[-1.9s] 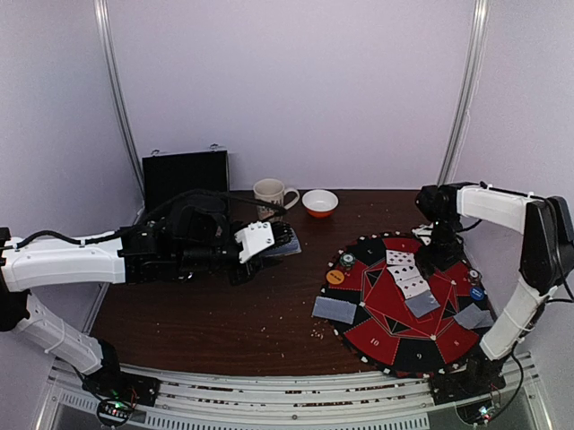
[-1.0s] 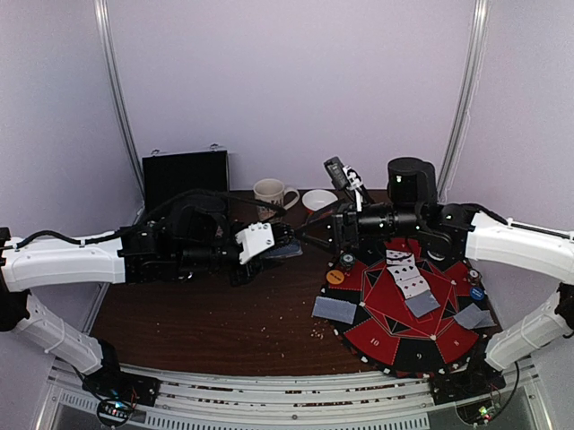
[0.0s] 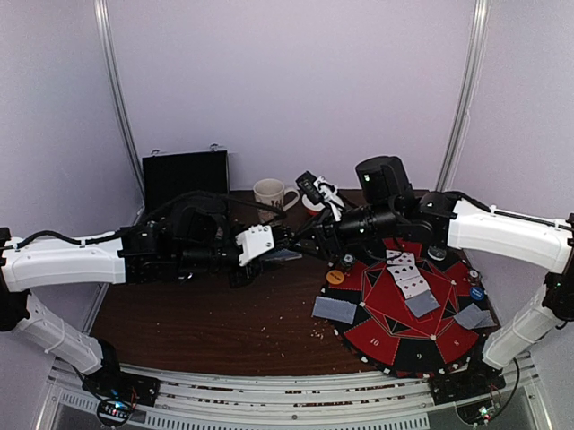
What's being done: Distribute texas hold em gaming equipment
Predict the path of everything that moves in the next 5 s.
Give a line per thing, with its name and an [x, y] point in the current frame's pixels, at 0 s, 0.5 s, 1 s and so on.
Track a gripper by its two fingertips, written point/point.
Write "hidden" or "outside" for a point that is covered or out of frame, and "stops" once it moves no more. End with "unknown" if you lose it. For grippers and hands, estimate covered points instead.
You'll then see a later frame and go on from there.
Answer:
blue-backed playing card: [283, 248] [293, 243] [345, 233] [415, 299] [425, 318] [428, 329] [433, 326] stops
right gripper: [287, 245]/[291, 241] [298, 239]/[301, 237] [353, 228]/[354, 225] [415, 291]/[419, 289] [424, 312]/[427, 310] [428, 319]/[432, 317] [431, 316]/[435, 314] [431, 309]/[436, 309] [429, 301]/[436, 304] stops

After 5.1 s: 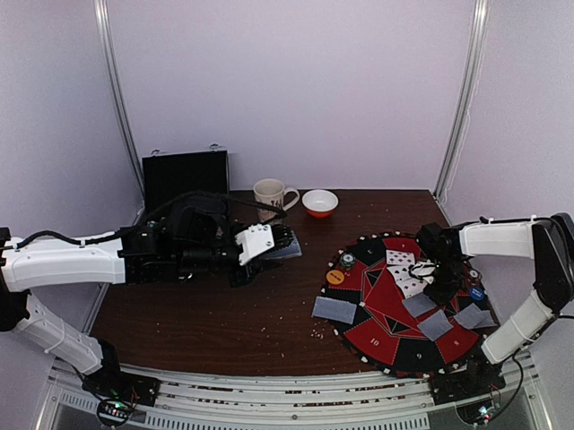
blue-backed card deck: [282, 247] [283, 267] [285, 288] [278, 313] [287, 324] stops
left gripper: [291, 239]/[283, 263] [297, 259]/[284, 283] [302, 279]/[286, 302] [296, 303]/[279, 327] [305, 312]/[287, 339] [306, 310]/[288, 340] [288, 256]/[285, 299] [234, 219]/[236, 263] [162, 225]/[159, 250] [156, 244]/[155, 260] [158, 246]/[157, 261]
right gripper: [430, 298]/[438, 303] [424, 259]/[432, 257] [418, 219]/[426, 211] [412, 218]/[423, 210] [401, 223]/[416, 215] [393, 228]/[411, 217] [395, 210]/[409, 203] [413, 212]/[421, 203] [435, 239]/[438, 222] [425, 255]/[430, 236] [419, 261]/[424, 243]

